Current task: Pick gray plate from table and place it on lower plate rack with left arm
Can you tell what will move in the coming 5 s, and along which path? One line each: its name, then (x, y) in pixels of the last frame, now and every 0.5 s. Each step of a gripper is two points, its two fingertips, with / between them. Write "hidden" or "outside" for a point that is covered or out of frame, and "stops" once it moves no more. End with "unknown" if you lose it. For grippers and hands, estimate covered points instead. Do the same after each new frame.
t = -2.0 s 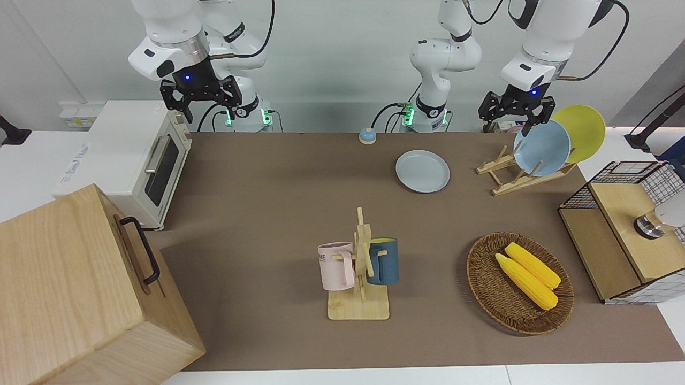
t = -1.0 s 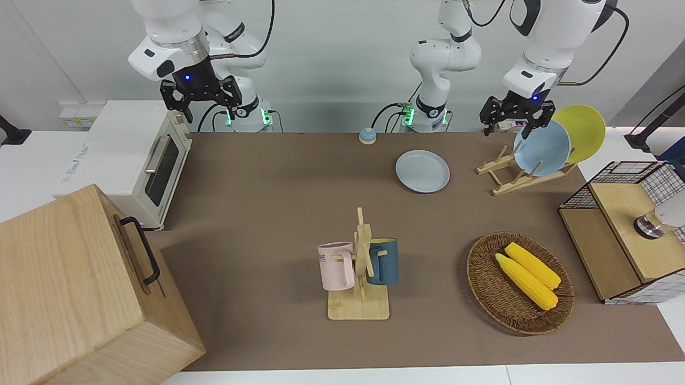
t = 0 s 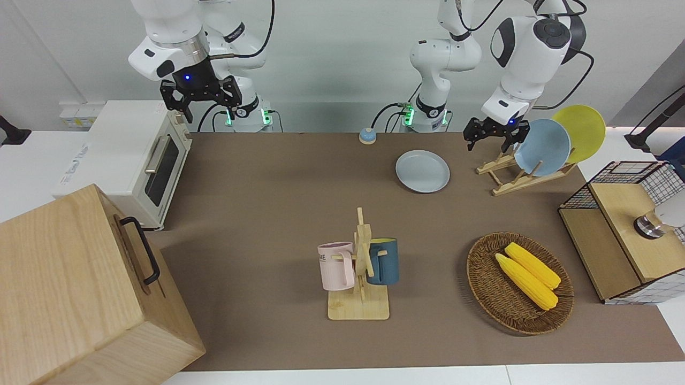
gray plate: (423, 171) (423, 171) (423, 171) (423, 171) (423, 171) (423, 171) (424, 171) (426, 172) (427, 171) (429, 168) (435, 155)
robot's left gripper: (471, 149)/(503, 150) (462, 154)/(491, 155) (453, 160)/(480, 162) (448, 165)/(474, 167) (443, 171)/(469, 173) (440, 176)/(464, 177) (446, 179)/(455, 180) (449, 179)/(451, 179) (450, 174)/(451, 174) (457, 166)/(458, 166) (465, 149)/(466, 149)

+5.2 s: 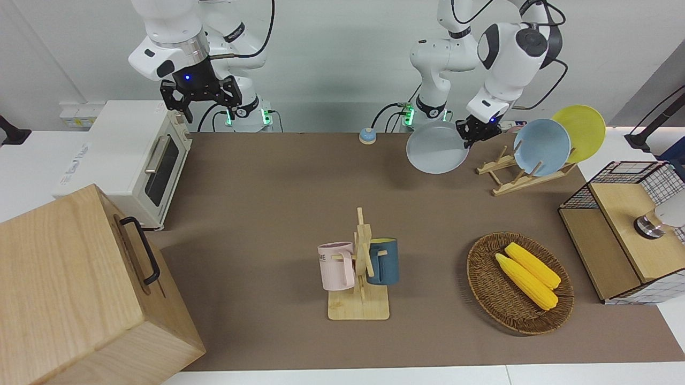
gray plate: (438, 148) (448, 118) (454, 116) (471, 118) (490, 121) (503, 132) (516, 144) (516, 152) (513, 158) stops
robot's left gripper: (469, 141)/(470, 141) (480, 116)/(481, 116) (489, 113)/(490, 113) (513, 110)/(514, 110) (538, 104)/(539, 103) (543, 109)/(544, 109) (543, 118)/(544, 117) (533, 130)/(534, 129) (531, 137)/(531, 136) (527, 140)/(529, 138) (517, 148)/(536, 130)

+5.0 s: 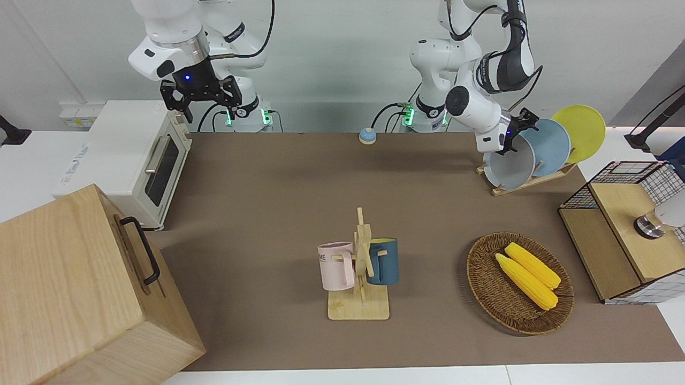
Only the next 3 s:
robot's left gripper: (517, 148)/(536, 130) (511, 151)/(533, 129) (490, 150)/(518, 132) (472, 132)/(503, 125) (479, 119)/(512, 119) (483, 120)/(515, 116) (489, 118)/(523, 116)

